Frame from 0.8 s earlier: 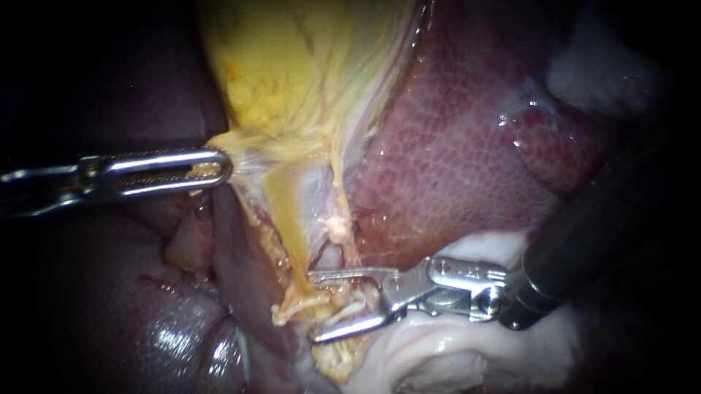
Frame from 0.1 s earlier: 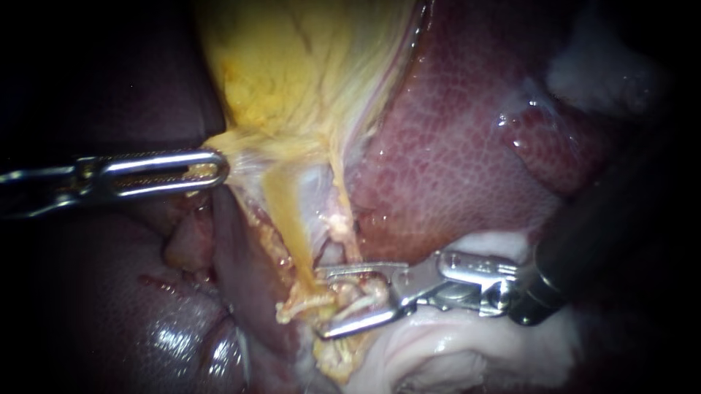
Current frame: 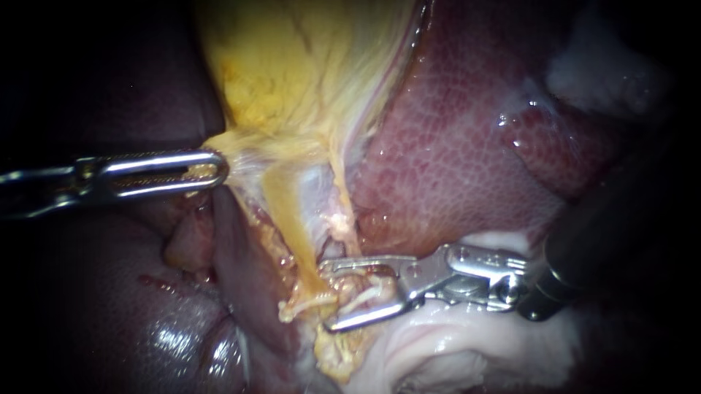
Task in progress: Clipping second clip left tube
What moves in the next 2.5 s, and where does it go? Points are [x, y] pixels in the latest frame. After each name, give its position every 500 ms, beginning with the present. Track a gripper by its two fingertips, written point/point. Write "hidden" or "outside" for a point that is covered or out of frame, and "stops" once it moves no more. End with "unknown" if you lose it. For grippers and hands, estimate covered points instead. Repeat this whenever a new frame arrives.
white surgical clip: [354, 291] [349, 283] [333, 299] [322, 303] [310, 306] [303, 309]
right gripper: [322, 265]/[328, 327] [323, 257]/[320, 317] [305, 274]/[303, 335] [290, 287]/[290, 331] [276, 301]/[277, 326] [267, 309]/[269, 324]

